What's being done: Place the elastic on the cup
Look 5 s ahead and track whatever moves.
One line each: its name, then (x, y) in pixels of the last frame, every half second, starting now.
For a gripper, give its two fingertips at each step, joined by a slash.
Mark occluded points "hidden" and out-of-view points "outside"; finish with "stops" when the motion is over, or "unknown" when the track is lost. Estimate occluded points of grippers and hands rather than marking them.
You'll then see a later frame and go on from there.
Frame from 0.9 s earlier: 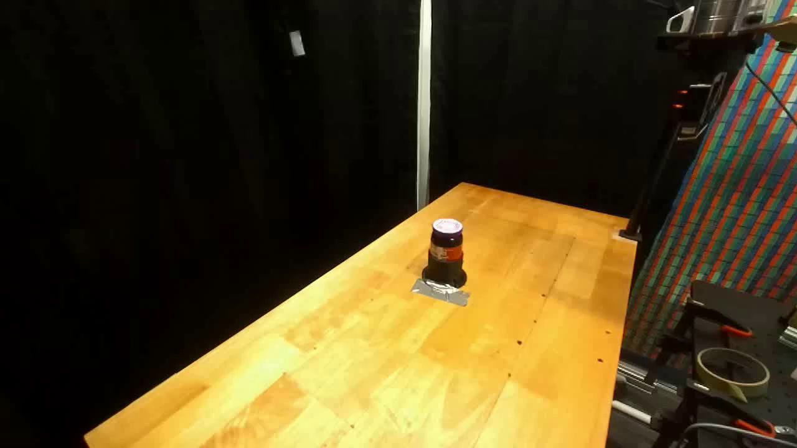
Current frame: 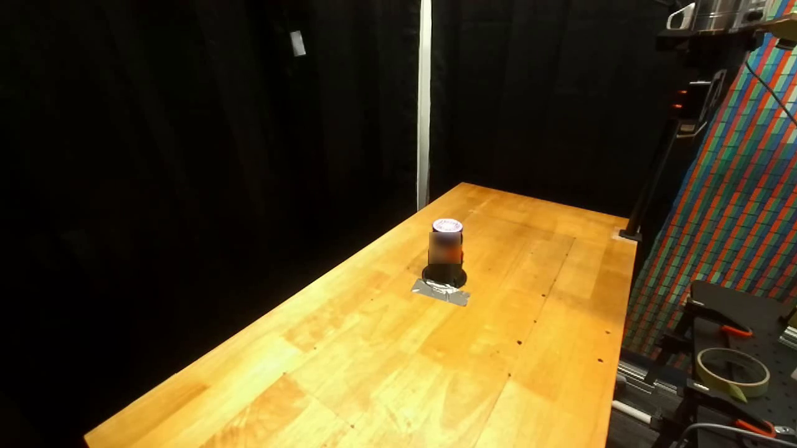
thin elastic band: (694, 128) (694, 128) (694, 128) (694, 128) (694, 128) (694, 128) (694, 128) (694, 128) (694, 128) (679, 130) (627, 141)
gripper: (696, 128)/(684, 143) (696, 128)/(684, 143) (696, 128)/(684, 143) (696, 128)/(684, 143) (696, 128)/(684, 143) (696, 128)/(684, 143) (696, 128)/(684, 143) (696, 128)/(684, 143) (696, 128)/(684, 143) (695, 129)/(684, 144) (630, 134)/(617, 157)

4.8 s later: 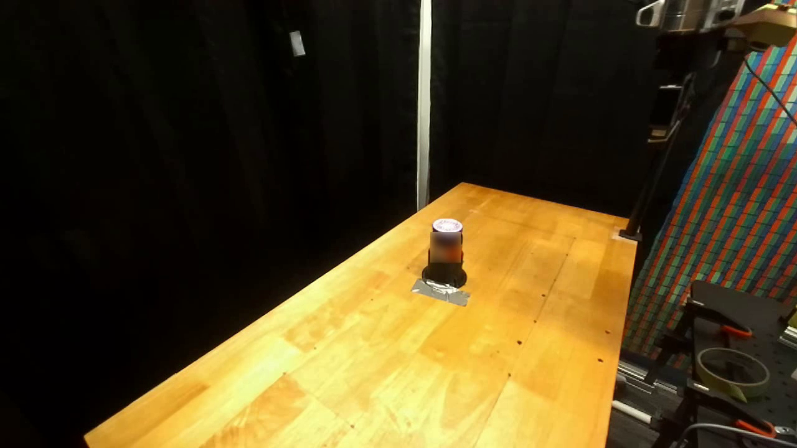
thin elastic band: (666, 132) (568, 155) (470, 178) (444, 198) (440, 219) (442, 229) (449, 231) (458, 236) (459, 242) (448, 243) (447, 243)
gripper: (667, 128)/(656, 147) (562, 150)/(541, 171) (481, 174)/(453, 188) (454, 196)/(426, 209) (452, 215)/(425, 229) (456, 230)/(429, 242) (462, 226)/(435, 237) (475, 234)/(448, 245) (483, 239)/(460, 249) (476, 242)/(469, 245) (480, 236)/(478, 236)

